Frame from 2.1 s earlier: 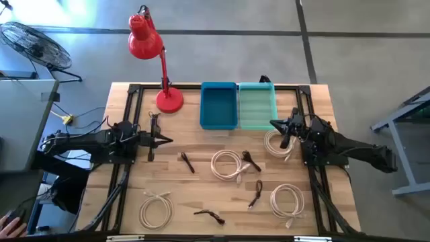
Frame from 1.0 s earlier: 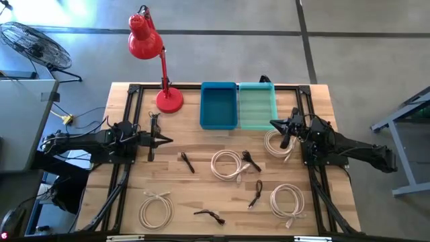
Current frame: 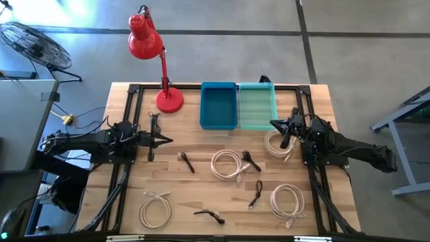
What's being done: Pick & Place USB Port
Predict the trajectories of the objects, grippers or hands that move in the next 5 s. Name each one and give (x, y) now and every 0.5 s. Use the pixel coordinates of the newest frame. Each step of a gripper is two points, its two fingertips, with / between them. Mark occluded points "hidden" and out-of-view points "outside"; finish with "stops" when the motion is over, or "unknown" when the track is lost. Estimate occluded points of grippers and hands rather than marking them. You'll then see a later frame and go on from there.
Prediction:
robot's right gripper: (270, 122)/(270, 122) (270, 122)/(270, 122) (270, 123)/(270, 123) (275, 117)/(276, 113) (276, 116)/(279, 109) (278, 140)/(282, 134) (275, 153)/(279, 147) (275, 158)/(278, 152) (275, 158)/(279, 152) (276, 153)/(277, 152) (275, 153)/(276, 152)

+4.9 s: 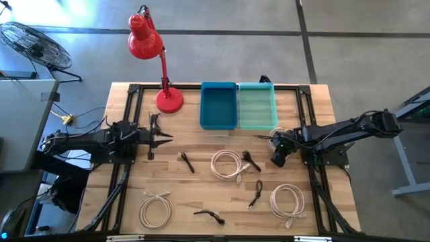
coiled white cable: (282, 142) (273, 144) (247, 145) (238, 150) (233, 154) (233, 154) (232, 153) (232, 153) (233, 156) (233, 159) (230, 141)
robot's left gripper: (173, 137)/(173, 140) (171, 136)/(170, 144) (166, 129)/(166, 138) (186, 130)/(185, 140) (213, 137)/(210, 146) (219, 138)/(215, 147) (223, 138)/(219, 147) (225, 138)/(222, 146) (233, 146)/(228, 154) (231, 149)/(230, 150) (227, 131)/(226, 131)
robot's right gripper: (276, 153)/(276, 152) (268, 158)/(268, 157) (246, 160)/(246, 158) (238, 167)/(237, 166) (241, 170)/(240, 169) (241, 171)/(240, 170) (240, 169)/(239, 168) (240, 169)/(239, 168) (239, 170)/(238, 169) (239, 171)/(235, 165) (247, 144)/(246, 138)

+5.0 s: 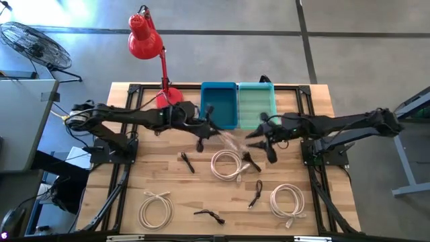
coiled white cable: (230, 141) (216, 100) (218, 98) (218, 99) (219, 104) stops
robot's left gripper: (227, 131)/(226, 131) (214, 94)/(214, 94) (219, 94)/(219, 95) (220, 94)/(220, 97) (222, 89)/(222, 97) (222, 89)/(223, 97) (218, 95)/(217, 103) (209, 117)/(206, 125) (168, 146)/(165, 154) (163, 153)/(160, 163) (153, 151)/(150, 160)
robot's right gripper: (247, 144)/(246, 138) (252, 133)/(253, 126) (250, 134)/(251, 128) (251, 135)/(252, 129) (251, 139)/(252, 132) (252, 140)/(252, 133) (252, 140)/(252, 134) (253, 141)/(254, 134) stops

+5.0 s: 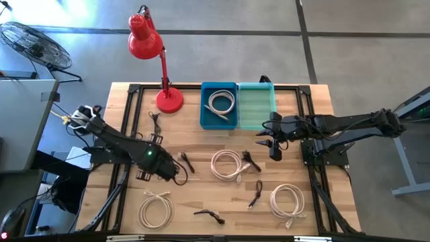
bundled black USB cable: (155, 124) (155, 124) (155, 124) (155, 124) (155, 124) (155, 124) (155, 124) (155, 124) (156, 124) (162, 123) (176, 122)
robot's left gripper: (153, 151)/(150, 160) (152, 131)/(154, 140) (156, 130)/(160, 137) (158, 123)/(164, 128) (153, 118)/(160, 122) (150, 121)/(158, 124) (151, 122)/(159, 124) (151, 123)/(158, 125) (154, 123)/(159, 125) (157, 125)/(158, 126) (188, 111)/(188, 112)
robot's right gripper: (256, 142)/(256, 136) (255, 144)/(255, 137) (253, 143)/(253, 137) (254, 143)/(254, 137) (255, 144)/(254, 138) (256, 148)/(255, 142) (256, 149)/(256, 143) (257, 150)/(256, 143) (258, 153)/(257, 147) (259, 157)/(257, 151) (251, 154)/(248, 147)

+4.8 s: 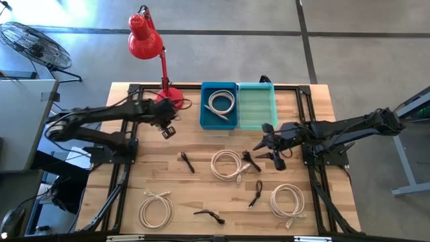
bundled black USB cable: (168, 122) (189, 124) (210, 126) (216, 133) (222, 134) (225, 134) (226, 134) (231, 129) (239, 119) (247, 110) (248, 104)
robot's left gripper: (170, 120)/(171, 121) (201, 112)/(201, 113) (215, 126)/(215, 127) (221, 133)/(221, 135) (229, 134)/(229, 136) (231, 135)/(230, 137) (232, 134)/(231, 135) (233, 133)/(232, 134) (235, 129)/(231, 138) (231, 116)/(230, 125) (222, 110)/(222, 119)
robot's right gripper: (255, 157)/(253, 151) (249, 150)/(247, 143) (240, 142)/(240, 135) (233, 138)/(233, 128) (233, 139)/(232, 128) (233, 140)/(232, 129) (233, 141)/(232, 131) (232, 132)/(232, 131) (233, 127)/(233, 127) (258, 109)/(258, 109) (264, 100)/(264, 100)

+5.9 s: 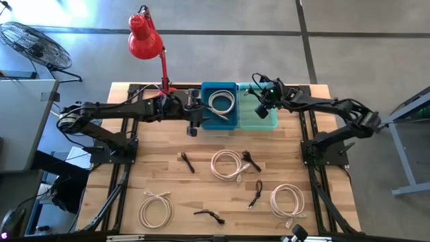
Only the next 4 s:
robot's left gripper: (212, 107)/(211, 117) (199, 105)/(199, 115) (186, 109)/(186, 119) (179, 108)/(179, 118) stops
robot's right gripper: (262, 100)/(262, 100) (262, 99)/(263, 98) (255, 98)/(258, 94) (246, 99)/(248, 94) (244, 108)/(245, 102) (244, 112)/(244, 105) (244, 112)/(244, 106) (244, 115)/(243, 109) (243, 122)/(242, 115)

